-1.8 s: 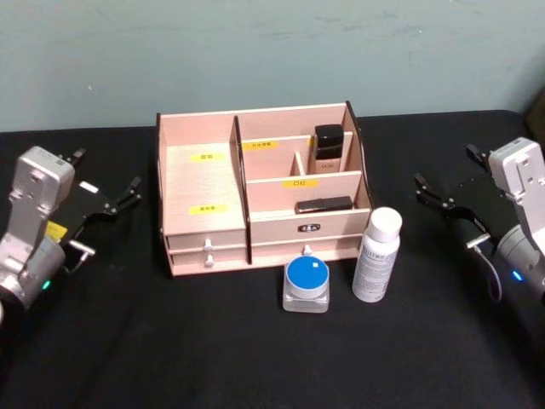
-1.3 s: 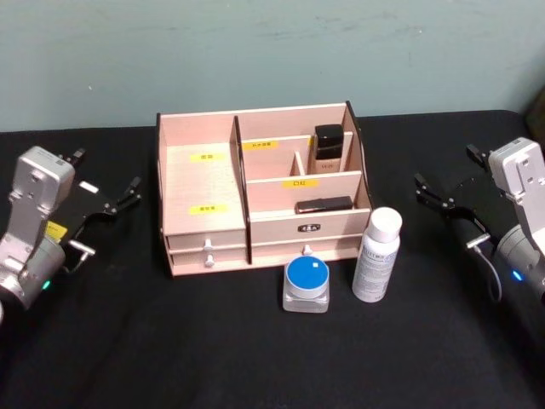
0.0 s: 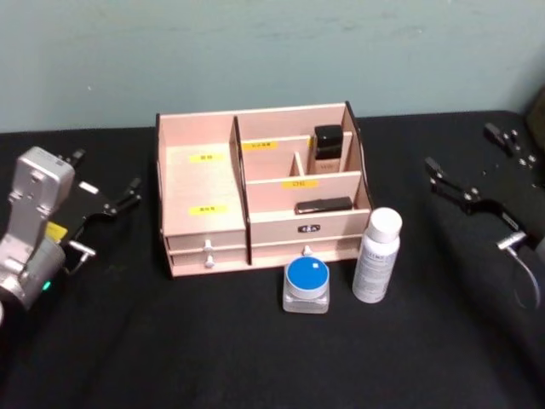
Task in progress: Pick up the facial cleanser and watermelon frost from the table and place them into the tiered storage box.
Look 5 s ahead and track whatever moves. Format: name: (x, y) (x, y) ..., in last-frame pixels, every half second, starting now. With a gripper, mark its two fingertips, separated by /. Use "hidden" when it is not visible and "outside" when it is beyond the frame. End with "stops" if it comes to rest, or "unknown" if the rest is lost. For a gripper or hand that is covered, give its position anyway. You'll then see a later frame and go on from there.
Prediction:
white bottle: (376, 256) (376, 256) (376, 256) (376, 256) (376, 256) (376, 256) (376, 256) (376, 256) (379, 254) (381, 251) (382, 244)
robot's right gripper: (433, 164)/(488, 130) (400, 193)/(454, 158) (380, 227)/(429, 191) (379, 246)/(425, 214) (373, 256)/(417, 226) (367, 255)/(408, 225) (359, 251)/(399, 221) (352, 249)/(391, 219) (354, 247)/(389, 221) (360, 242)/(384, 224) (361, 234)/(385, 214)

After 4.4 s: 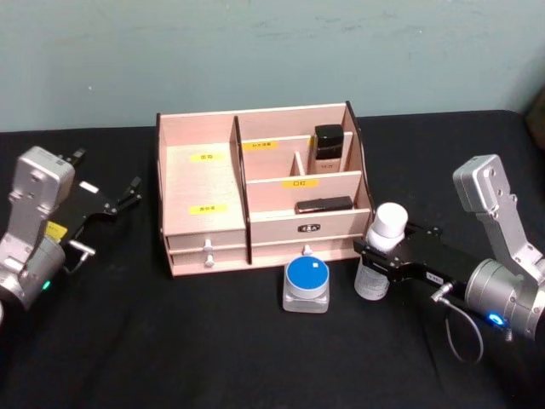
white bottle: (381, 252) (382, 245) (376, 212) (348, 168) (322, 137) (298, 124) (282, 122) (271, 123) (271, 130) (272, 143) (273, 153)
robot's right gripper: (360, 242)/(383, 224) (360, 237)/(383, 219) (351, 206)/(374, 182) (321, 158)/(343, 132) (299, 129)/(320, 105) (272, 120)/(292, 96) (255, 117)/(274, 93) (246, 120)/(265, 96) (249, 128)/(267, 105) (250, 139)/(268, 117) (252, 150)/(269, 129)

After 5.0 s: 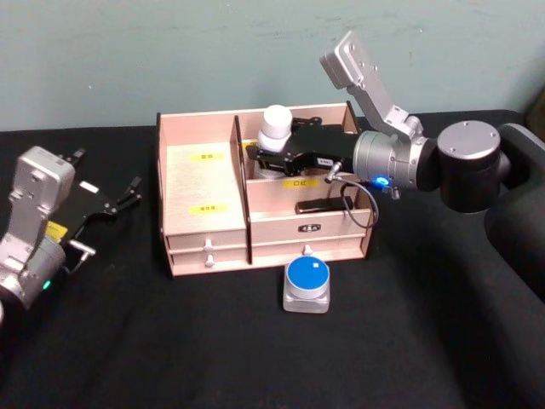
robot's right gripper: (252, 150)/(269, 129) (252, 154)/(269, 134) (252, 155)/(270, 133) (249, 154)/(277, 118) (248, 154)/(277, 115) (258, 198)/(289, 153) (284, 244)/(316, 201) (296, 281)/(329, 240) (300, 295)/(333, 255) (296, 299)/(328, 260) (297, 300)/(329, 261)

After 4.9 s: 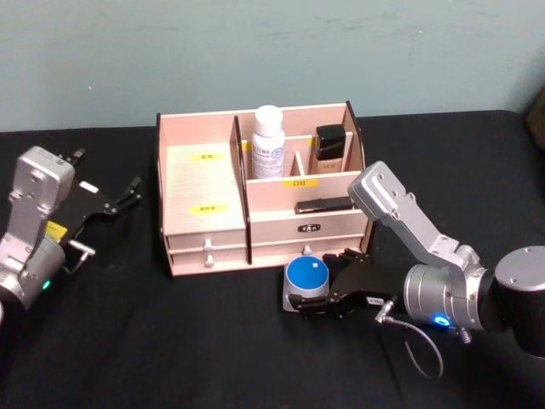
clear jar with blue lid: (307, 285) (307, 285) (307, 285) (307, 285) (307, 285) (306, 285) (301, 282) (295, 280) (266, 250) (236, 220) (221, 205)
robot's right gripper: (296, 300)/(328, 261) (298, 301)/(330, 262) (299, 298)/(330, 258) (295, 297)/(326, 258) (293, 297)/(324, 257) (296, 291)/(319, 262) (297, 291)/(320, 262) (287, 288)/(309, 257) (258, 257)/(280, 224) (224, 227)/(244, 193) (213, 210)/(233, 178)

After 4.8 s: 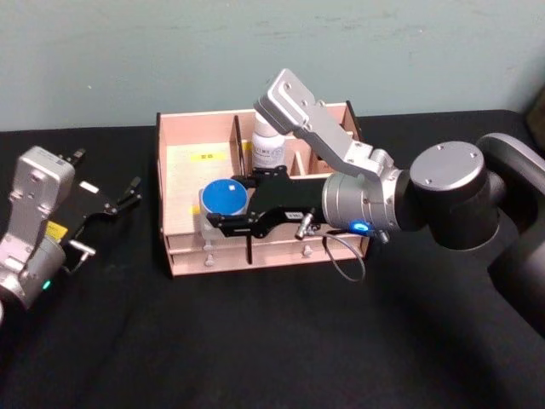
clear jar with blue lid: (223, 210) (218, 198) (212, 186) stops
robot's right gripper: (215, 217)/(236, 183) (207, 201)/(228, 169) (206, 190)/(226, 160) (200, 191)/(220, 161) (200, 192)/(221, 160) (198, 189)/(226, 147) (207, 166)/(240, 121) (240, 158)/(280, 110) (321, 130)/(370, 90) (384, 128)/(437, 95) (410, 145)/(463, 118)

